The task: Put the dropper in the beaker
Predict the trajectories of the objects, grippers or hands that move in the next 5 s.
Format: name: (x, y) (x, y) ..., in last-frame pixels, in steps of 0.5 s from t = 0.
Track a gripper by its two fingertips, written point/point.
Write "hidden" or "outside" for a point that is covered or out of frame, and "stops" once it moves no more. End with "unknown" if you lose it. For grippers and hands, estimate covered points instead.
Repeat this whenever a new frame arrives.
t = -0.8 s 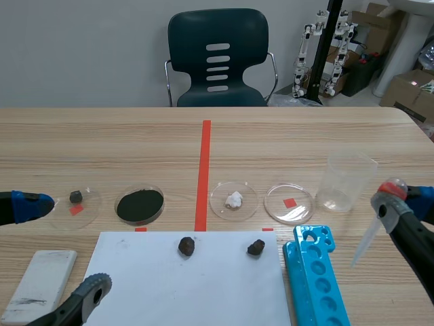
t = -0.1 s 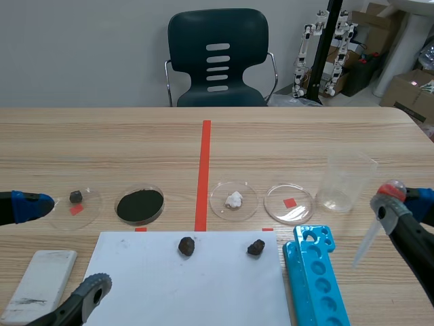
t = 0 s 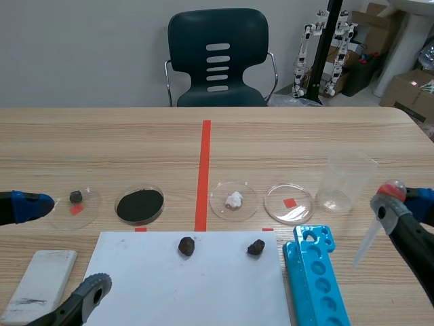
clear plastic dropper with red tape: (379, 217) (362, 141) (357, 145) (351, 149) (347, 161) (338, 158) stops
robot's right gripper: (388, 199)/(390, 197) (371, 121)/(373, 120) (385, 71)/(387, 70) (365, 115)/(366, 115) (353, 140)/(354, 140) (340, 149)/(369, 142) (327, 159)/(389, 144) stops

